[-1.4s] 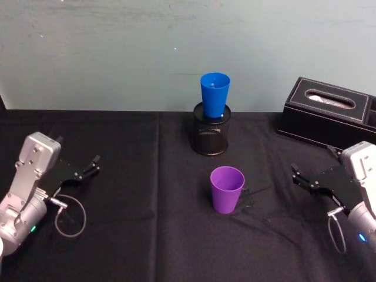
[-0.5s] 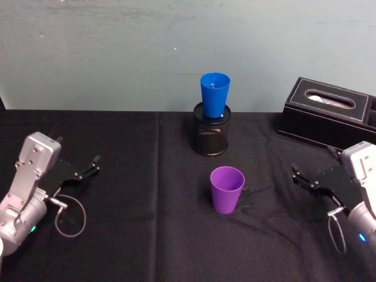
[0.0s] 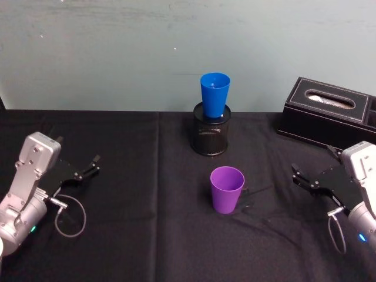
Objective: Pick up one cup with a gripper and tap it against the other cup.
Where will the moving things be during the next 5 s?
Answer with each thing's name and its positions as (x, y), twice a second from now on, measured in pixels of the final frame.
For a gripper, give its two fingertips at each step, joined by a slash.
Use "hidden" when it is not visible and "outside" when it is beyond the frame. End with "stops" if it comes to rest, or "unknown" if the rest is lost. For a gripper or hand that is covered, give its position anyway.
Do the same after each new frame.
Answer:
robot's right gripper: (295, 168)/(328, 150) (295, 168)/(328, 150) (295, 168)/(328, 150) (295, 168)/(328, 150) (296, 169)/(329, 151) (263, 199)/(288, 174) (234, 204)/(257, 179) (221, 200)/(244, 177) (217, 199)/(239, 176) (212, 197)/(235, 174) (213, 195)/(234, 174)

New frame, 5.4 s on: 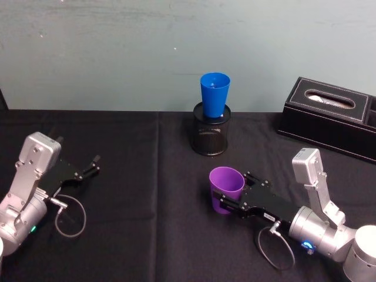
purple plastic cup: (226, 189) (226, 189) (226, 189) (226, 187) (224, 175) (224, 154) (224, 150) (224, 151) (224, 151) (224, 151) (221, 136)
robot's right gripper: (215, 193)/(232, 176) (215, 193)/(231, 176) (215, 193)/(232, 176) (215, 193)/(232, 177) (213, 177)/(230, 159) (213, 155)/(230, 136) (213, 154)/(230, 135) (213, 155)/(230, 136) (212, 155)/(229, 136) (212, 155)/(229, 136) (210, 144)/(227, 125)

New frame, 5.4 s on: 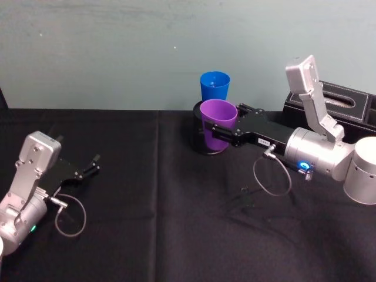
purple plastic cup: (218, 123) (217, 116) (216, 109) (215, 106) (214, 102) (214, 103) (214, 103) (214, 103) (214, 103) (215, 104) (217, 113)
robot's right gripper: (207, 125)/(224, 110) (205, 116)/(222, 103) (205, 108)/(222, 96) (203, 103)/(221, 92) (203, 101)/(221, 90) (203, 101)/(221, 90) (203, 101)/(221, 90) (203, 101)/(221, 90) (203, 101)/(221, 90) (203, 102)/(220, 91) (206, 112)/(222, 100)

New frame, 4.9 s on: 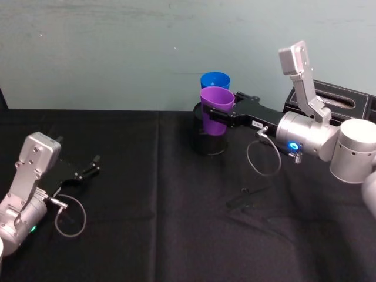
purple plastic cup: (216, 110) (218, 125) (221, 142) (223, 160) (224, 165) (224, 164) (224, 164) (224, 164) (223, 168) (220, 176) (221, 185)
robot's right gripper: (206, 109)/(222, 98) (207, 124)/(223, 110) (210, 142)/(226, 126) (213, 164)/(228, 146) (213, 168)/(228, 150) (213, 168)/(228, 149) (213, 168)/(228, 149) (213, 168)/(228, 149) (213, 168)/(228, 149) (210, 180)/(224, 160) (211, 190)/(225, 170)

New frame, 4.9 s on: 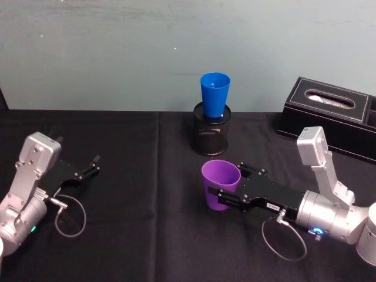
purple plastic cup: (220, 184) (222, 189) (223, 193) stops
robot's right gripper: (210, 188)/(224, 169) (213, 193)/(227, 174) (213, 197)/(227, 179) (213, 197)/(227, 179) (213, 197)/(227, 179) (213, 197)/(227, 179) (213, 197)/(227, 179) (211, 201)/(230, 177) (211, 201)/(230, 177) (213, 193)/(232, 167) (241, 154)/(270, 139)

